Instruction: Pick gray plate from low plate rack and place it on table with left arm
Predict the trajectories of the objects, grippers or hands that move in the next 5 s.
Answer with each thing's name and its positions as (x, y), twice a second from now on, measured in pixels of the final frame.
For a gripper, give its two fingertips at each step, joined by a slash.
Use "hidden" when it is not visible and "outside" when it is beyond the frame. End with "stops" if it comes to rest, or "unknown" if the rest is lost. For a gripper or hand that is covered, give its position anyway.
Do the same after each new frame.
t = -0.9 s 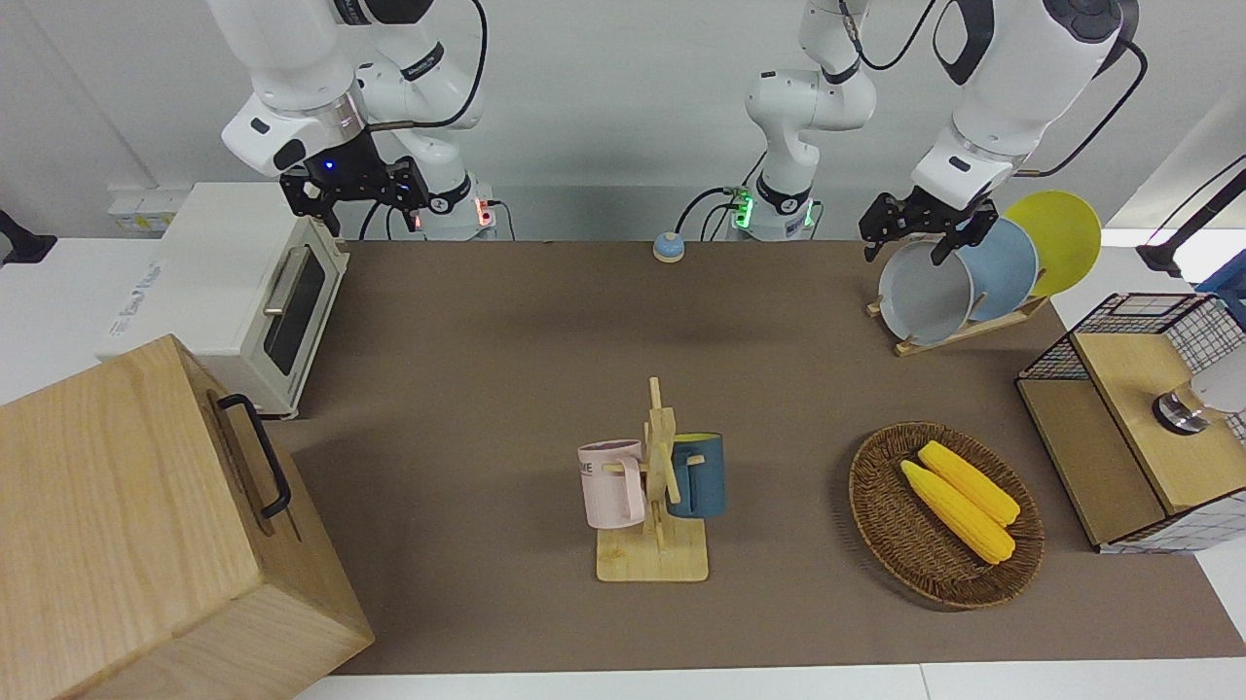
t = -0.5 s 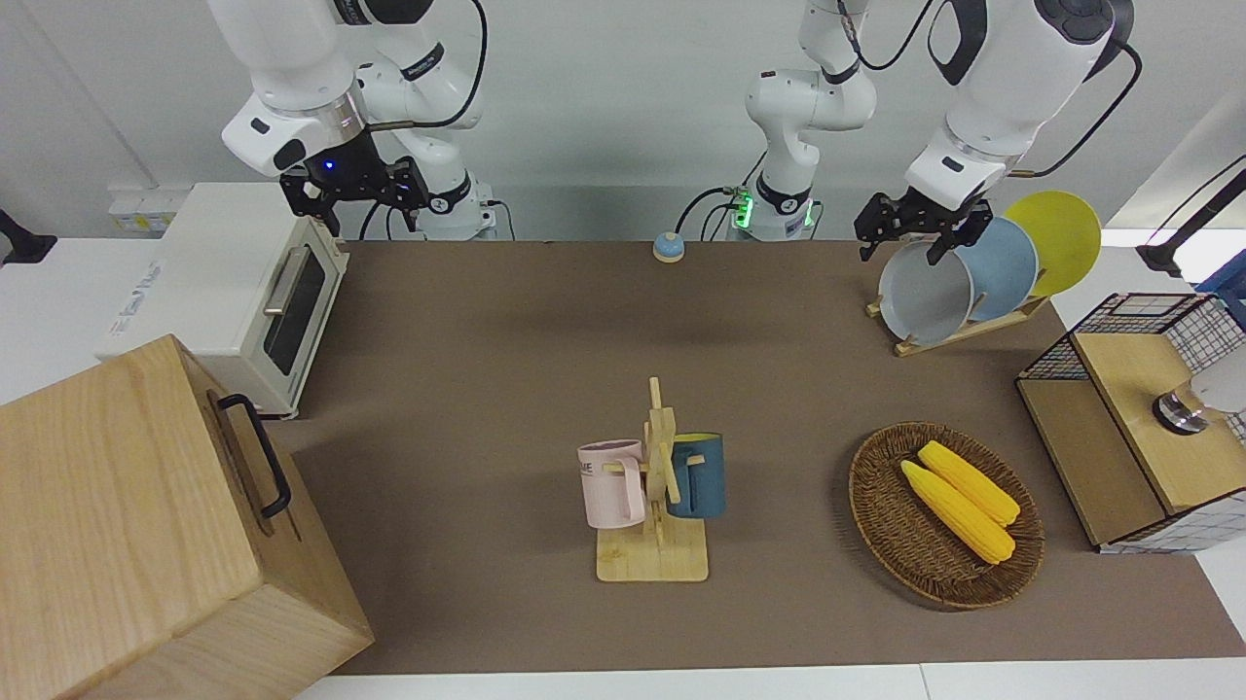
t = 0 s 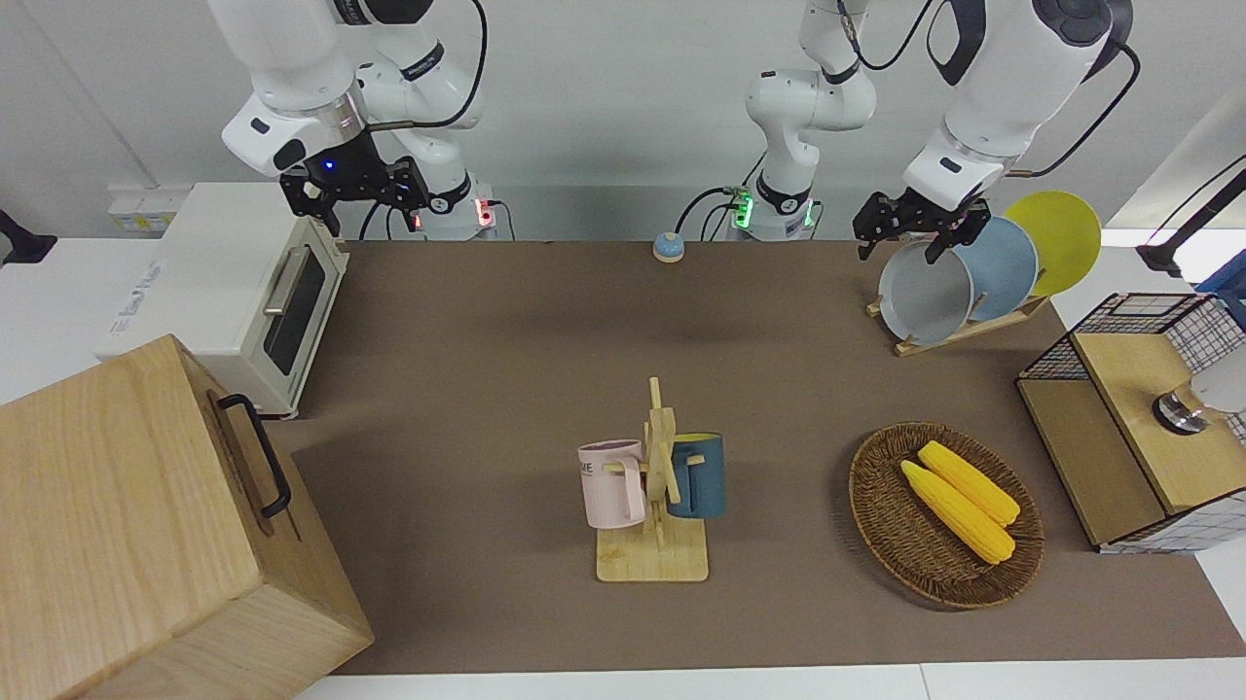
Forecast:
gray plate: (925, 294) (925, 294) (925, 294) (925, 294) (925, 294) (925, 294) (925, 294) (925, 293) (927, 290) (945, 259) (904, 263)
robot's left gripper: (865, 256)/(927, 259) (858, 240)/(917, 243) (849, 225)/(906, 228) (895, 230)/(950, 225) (925, 243)/(978, 232) (927, 260)/(977, 248) (927, 267)/(970, 256) (943, 267)/(955, 264) (948, 266)/(955, 264) (970, 231)/(978, 228) (934, 237)/(942, 236)

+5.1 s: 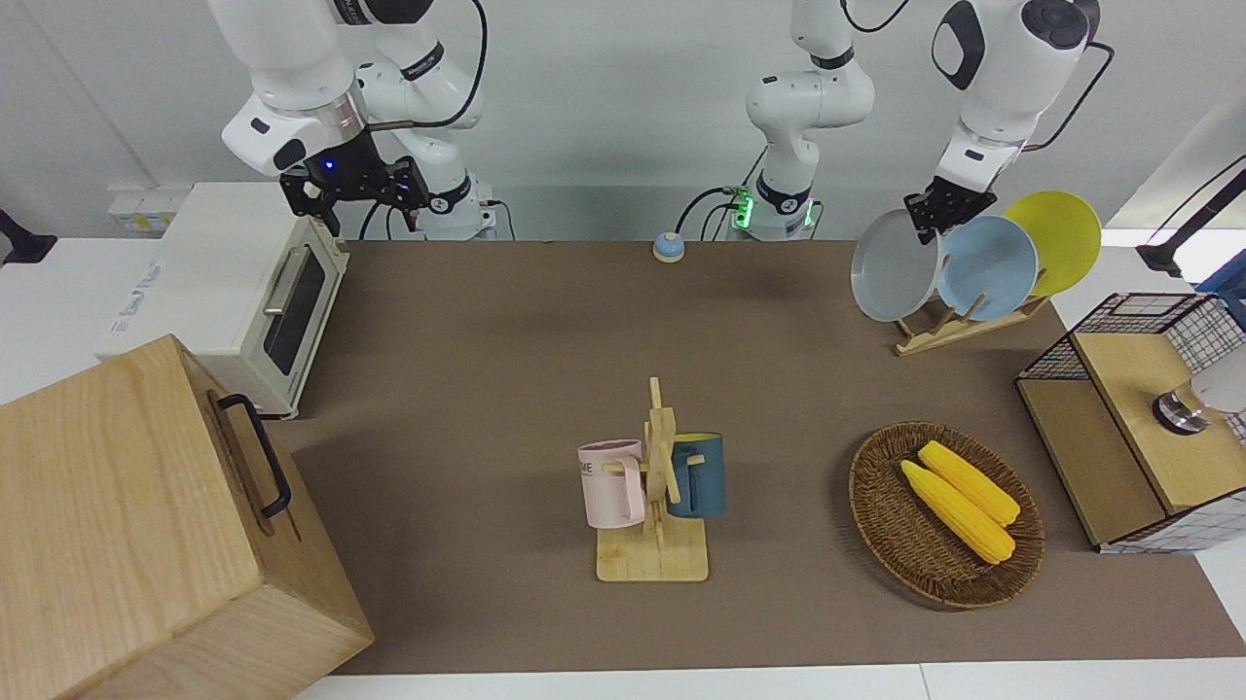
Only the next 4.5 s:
gray plate: (897, 264) (816, 273) (780, 281) (767, 289) (759, 300) (756, 305) (749, 319) stops
robot's left gripper: (921, 241)/(929, 239) (835, 258)/(842, 259) (806, 264)/(812, 267) (799, 279)/(804, 282) (792, 293)/(798, 296) (788, 299)/(795, 302) (784, 296)/(807, 306) (802, 296)/(832, 307) (837, 280)/(881, 285) (864, 254)/(923, 252)

